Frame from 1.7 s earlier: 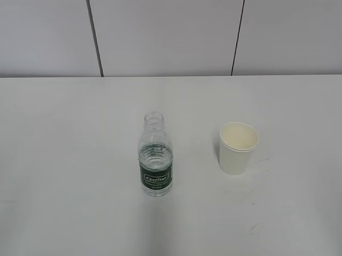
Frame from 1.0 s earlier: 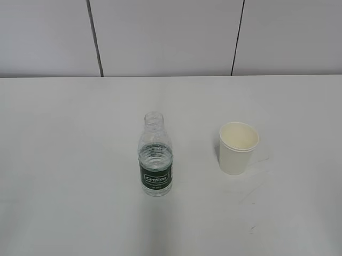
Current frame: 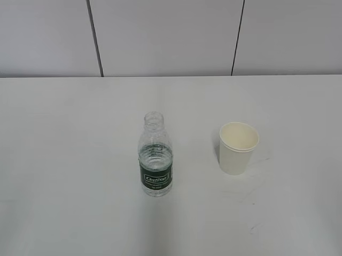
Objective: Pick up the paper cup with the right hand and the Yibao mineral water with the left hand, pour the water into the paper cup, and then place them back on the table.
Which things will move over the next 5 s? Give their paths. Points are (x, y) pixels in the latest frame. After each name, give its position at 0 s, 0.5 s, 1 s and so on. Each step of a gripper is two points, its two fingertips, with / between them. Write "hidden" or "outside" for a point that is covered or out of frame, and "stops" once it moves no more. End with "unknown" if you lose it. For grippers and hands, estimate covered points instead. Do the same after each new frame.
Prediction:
robot's left gripper: outside outside outside outside outside outside outside/(3, 110) (5, 112)/(30, 116) (41, 134)/(61, 141) (58, 157)/(76, 167) (61, 162)/(78, 173)
robot's right gripper: outside outside outside outside outside outside outside (316, 131)/outside (288, 141)/(317, 128) (272, 175)/(296, 162) (252, 180)/(278, 166)

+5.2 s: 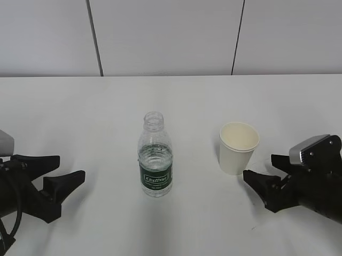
robot's left gripper: (62, 164)/(78, 175) (61, 164)/(78, 175) (60, 163)/(77, 174) (61, 163)/(77, 174) (65, 166)/(81, 178) (82, 148)/(100, 167) (129, 154)/(144, 176) (143, 154)/(159, 174) (159, 155)/(175, 174) (160, 156)/(174, 172) (160, 157)/(173, 171)
robot's right gripper: (248, 176)/(272, 162) (235, 168)/(257, 154) (226, 168)/(245, 152) (223, 161)/(241, 145) (223, 160)/(239, 146) stops

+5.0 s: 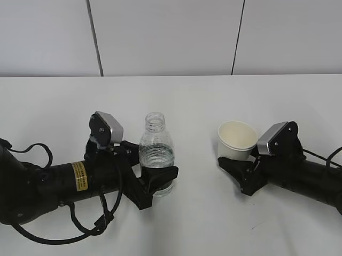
clear water bottle with green label: (157, 158) (156, 157) (155, 156) (154, 154) (147, 142) (142, 133) (135, 128) (132, 127) stops
white paper cup: (236, 146) (236, 146) (235, 147) (235, 147) (228, 153) (211, 159) (188, 167) (174, 173) (168, 176) (167, 178) (167, 179)
robot's left gripper: (160, 157)/(173, 171) (160, 157)/(172, 170) (160, 157)/(171, 170) (159, 154)/(170, 166) (158, 146)/(168, 159) (146, 129)/(156, 143) (139, 119)/(148, 136) (137, 116)/(144, 134) (135, 114)/(140, 131) (133, 112)/(136, 129) (133, 112)/(135, 129)
robot's right gripper: (223, 161)/(238, 147) (223, 162)/(238, 147) (222, 162)/(237, 148) (222, 163)/(237, 148) (216, 171)/(228, 153) (207, 177)/(217, 157) (177, 189)/(184, 165) (160, 200)/(166, 172) (158, 197)/(166, 171) (160, 195)/(169, 170) (160, 197)/(168, 171)

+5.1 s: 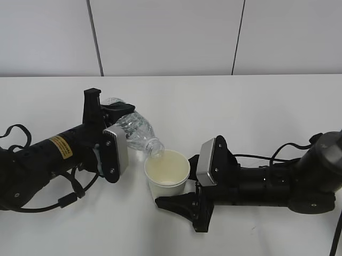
clear water bottle with green label: (130, 125) (132, 121) (133, 121) (133, 121) (133, 121) (133, 121) (133, 120) (131, 117) (134, 115) (144, 130) (162, 146)
white paper cup: (167, 179) (167, 179) (167, 180) (167, 181) (167, 181) (167, 182) (167, 181) (168, 178) (176, 168) (200, 152) (217, 141)
robot's left gripper: (133, 112)/(135, 128) (135, 106)/(136, 122) (136, 106)/(136, 122) (136, 106)/(136, 121) (136, 106)/(136, 121) (136, 106)/(136, 121) (135, 105)/(136, 121) (134, 105)/(140, 122) (135, 111)/(147, 122) (150, 129)/(159, 141) (168, 147)/(176, 163)
robot's right gripper: (160, 199)/(168, 173) (160, 199)/(167, 173) (159, 200)/(167, 174) (160, 200)/(167, 174) (160, 201)/(167, 175) (160, 201)/(168, 175) (160, 201)/(168, 175) (161, 197)/(169, 172) (164, 187)/(175, 163) (190, 165)/(207, 148) (206, 153)/(226, 141)

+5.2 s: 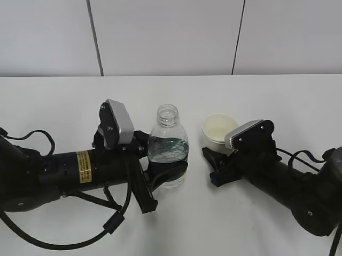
clear water bottle with green label: (168, 149) (167, 151) (165, 148) (141, 124) (137, 129) stops
white paper cup: (220, 139) (218, 132) (217, 134) (203, 144) (199, 147) stops
robot's left gripper: (174, 149)/(182, 165) (171, 149)/(180, 162) (170, 149)/(180, 161) (145, 127)/(157, 134) (141, 133)/(153, 140) (137, 132)/(158, 144) (123, 144)/(145, 157) (102, 147)/(126, 157) (47, 135)/(74, 138) (37, 131)/(63, 133) (49, 113)/(73, 114)
robot's right gripper: (207, 151)/(227, 140) (205, 144)/(225, 133) (204, 146)/(223, 136) (190, 156)/(208, 142) (187, 159)/(204, 144) (185, 160)/(205, 142) (192, 167)/(214, 149) (225, 172)/(251, 161) (258, 157)/(288, 155) (269, 139)/(296, 139) (266, 120)/(293, 120)

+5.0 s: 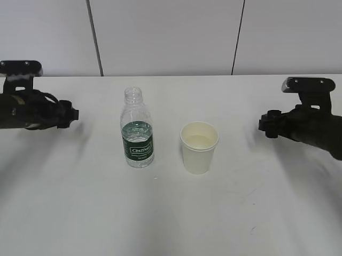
robot's left gripper: (49, 111)/(73, 113) (44, 111)/(69, 113) (27, 132)/(53, 134) (17, 133)/(44, 134) outside/(6, 157) outside outside outside stops
robot's right gripper: (266, 120)/(292, 120) (260, 105)/(287, 104) (274, 111)/(304, 109) (277, 117)/(307, 115) (302, 123)/(336, 120) outside outside outside stops

